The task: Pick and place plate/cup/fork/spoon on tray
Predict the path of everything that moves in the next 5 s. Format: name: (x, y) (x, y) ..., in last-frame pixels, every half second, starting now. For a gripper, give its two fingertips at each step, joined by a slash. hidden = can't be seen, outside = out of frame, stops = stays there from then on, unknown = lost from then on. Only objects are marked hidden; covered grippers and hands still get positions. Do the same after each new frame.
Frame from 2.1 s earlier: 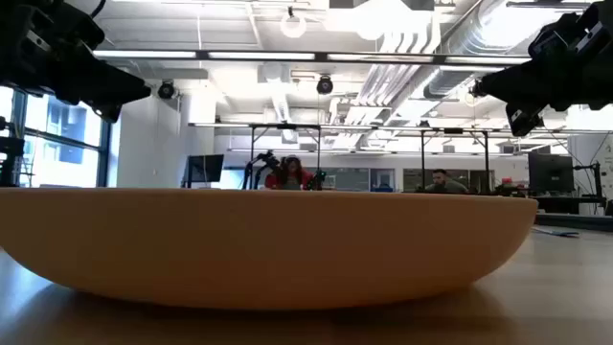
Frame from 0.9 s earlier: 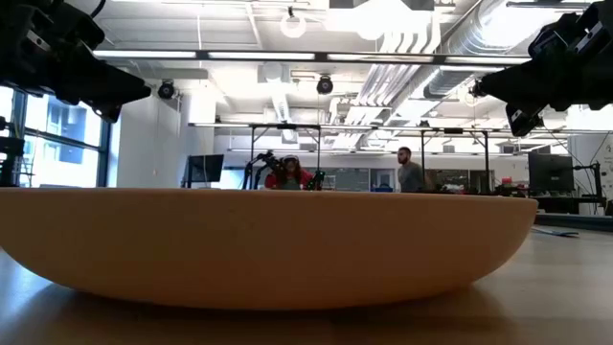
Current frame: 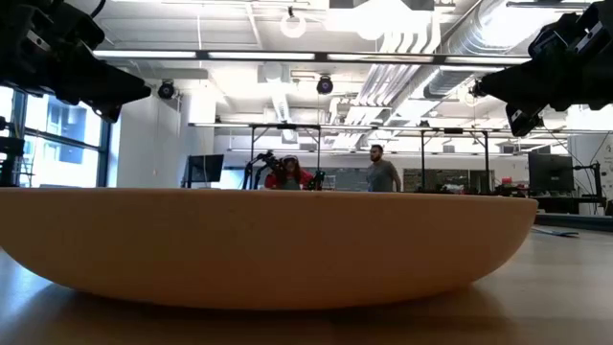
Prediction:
robot's left gripper: (151, 93)/(146, 88) (151, 93)/(146, 88) (151, 93)/(146, 88) (152, 94)/(147, 88) (161, 95)/(160, 88) (165, 73)/(164, 65) (165, 65)/(164, 58) stops
robot's right gripper: (484, 82)/(482, 85) (484, 82)/(482, 85) (484, 82)/(482, 85) (484, 82)/(482, 85) (481, 79)/(480, 83) (487, 18)/(486, 22) outside outside (462, 79)/(465, 81) (451, 142)/(455, 143) (426, 172)/(438, 175)

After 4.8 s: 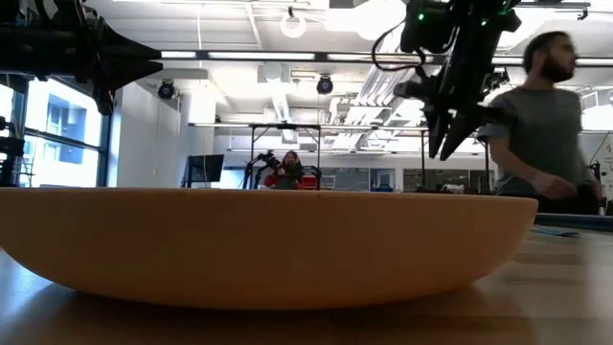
metal fork: hidden hidden hidden hidden hidden hidden (352, 150) (315, 110) (301, 142) (310, 188) hidden
robot's left gripper: (165, 66)/(164, 58) (165, 71)/(164, 63) (165, 71)/(164, 63) (165, 74)/(164, 66) (165, 74)/(164, 66) (165, 74)/(164, 67) (164, 86)/(163, 80) (163, 87)/(163, 81) (162, 93)/(162, 87) stops
robot's right gripper: (430, 159)/(439, 161) (424, 193)/(436, 195) (424, 218)/(437, 219) (423, 227)/(433, 228) (428, 228)/(429, 228) (391, 202)/(392, 202) (341, 145)/(342, 145) (313, 103)/(313, 103) (301, 133)/(301, 133) (306, 180)/(306, 180) (311, 203)/(311, 203)

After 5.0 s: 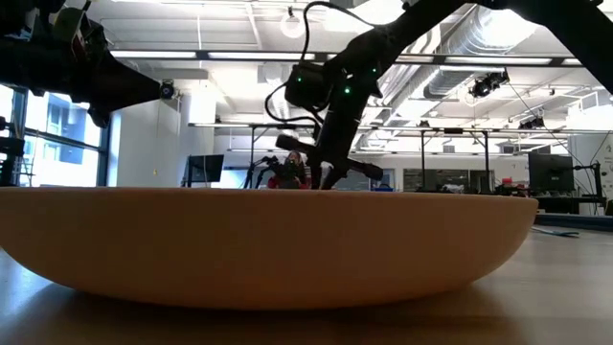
robot's right gripper: (311, 203)/(311, 203) (319, 210)/(319, 210) (318, 216)/(319, 216) (317, 215)/(321, 216) (326, 206)/(330, 206) (331, 206)/(335, 207) (330, 211)/(334, 211) (340, 213)/(344, 214) (356, 216)/(360, 216) (376, 217)/(380, 217) (394, 215)/(398, 214)

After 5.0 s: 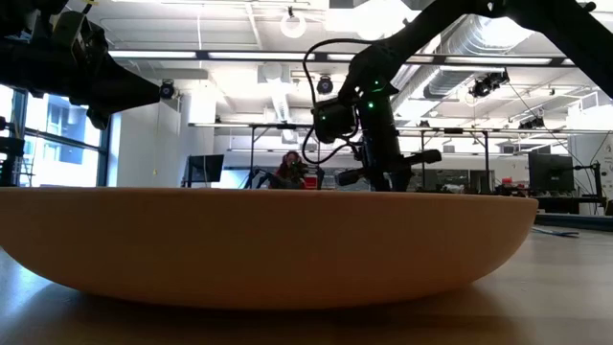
robot's right gripper: (394, 215)/(398, 214) (410, 211)/(414, 210) (395, 202)/(399, 200) (405, 216)/(409, 215) (410, 215)/(414, 213) (422, 212)/(425, 210) (406, 209)/(410, 207) (409, 212)/(412, 210) (412, 212)/(415, 210) (417, 211)/(420, 209) (411, 212)/(417, 210)

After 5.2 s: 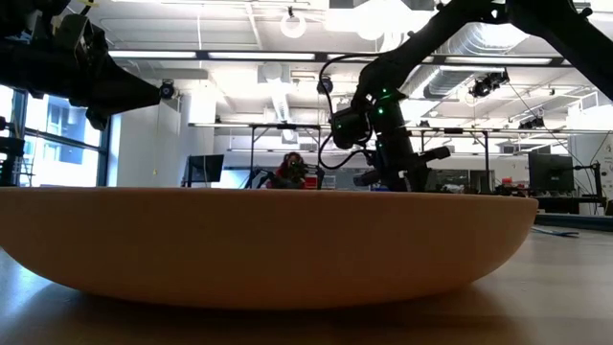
robot's left gripper: (162, 101)/(161, 95) (162, 101)/(161, 95) (162, 100)/(161, 95) (162, 100)/(161, 95) (162, 101)/(161, 95) (164, 78)/(164, 71) (160, 35)/(158, 27) (174, 7)/outside (199, 17)/(201, 12) (225, 38)/(230, 25) (231, 97)/(238, 82)
robot's right gripper: (410, 212)/(418, 209) (413, 211)/(421, 208) (417, 218)/(424, 215) (426, 217)/(433, 214) (422, 211)/(429, 207) (409, 185)/(417, 183) (383, 130)/(391, 131) (364, 54)/(372, 60) (370, 19)/(376, 26) (373, 17)/(378, 24) (381, 24)/(385, 30)

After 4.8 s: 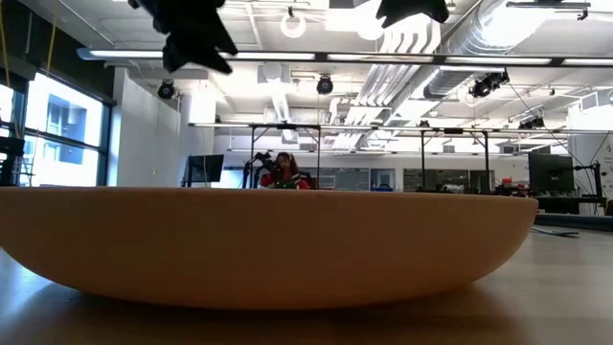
orange plate: (261, 245) (261, 245) (261, 245) (261, 245) (260, 244) (259, 228) (277, 175) (293, 157) (309, 140) (292, 154) (290, 190)
robot's left gripper: (232, 74)/(236, 59) (224, 125)/(233, 110) (211, 163)/(222, 149) (204, 191)/(214, 179) (190, 223)/(201, 216) (196, 221)/(198, 220) (224, 187)/(224, 186) (262, 134)/(262, 134) (253, 142)/(253, 142) (244, 144)/(244, 144) (242, 182)/(242, 182)
robot's right gripper: (375, 19)/(380, 26) (383, 27)/(387, 33) (385, 27)/(389, 33) (385, 28)/(389, 33) (385, 28)/(389, 34) (387, 29)/(391, 35) (388, 32)/(392, 37) (387, 32)/(392, 37) (387, 35)/(393, 39) stops

